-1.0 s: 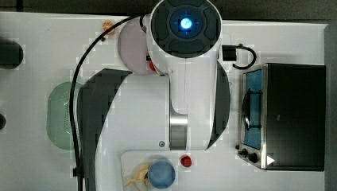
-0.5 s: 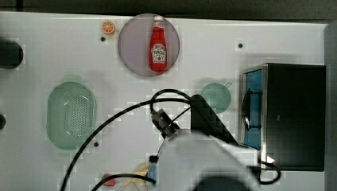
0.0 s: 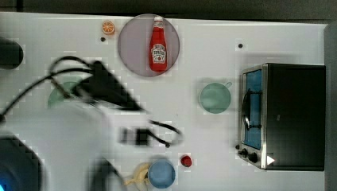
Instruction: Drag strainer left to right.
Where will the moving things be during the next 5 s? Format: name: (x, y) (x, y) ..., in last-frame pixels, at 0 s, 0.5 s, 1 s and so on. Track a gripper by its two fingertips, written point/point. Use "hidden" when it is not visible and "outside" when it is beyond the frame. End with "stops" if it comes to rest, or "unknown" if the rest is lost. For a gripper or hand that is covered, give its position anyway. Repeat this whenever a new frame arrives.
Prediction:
green oval strainer: (72, 115) (72, 115) (72, 115) (72, 115) (72, 115) (72, 115) (76, 115) (97, 112) (122, 109) (141, 111) (161, 113)
gripper: (127, 122)/(101, 91) (72, 140)/(57, 113) (59, 130)/(52, 105) (74, 126)/(72, 103) (87, 128)/(87, 107) (90, 125)/(90, 104) (95, 124)/(95, 103) (114, 124)/(116, 103) (140, 116)/(142, 95) (161, 119)/(163, 98) (177, 122)/(178, 101)

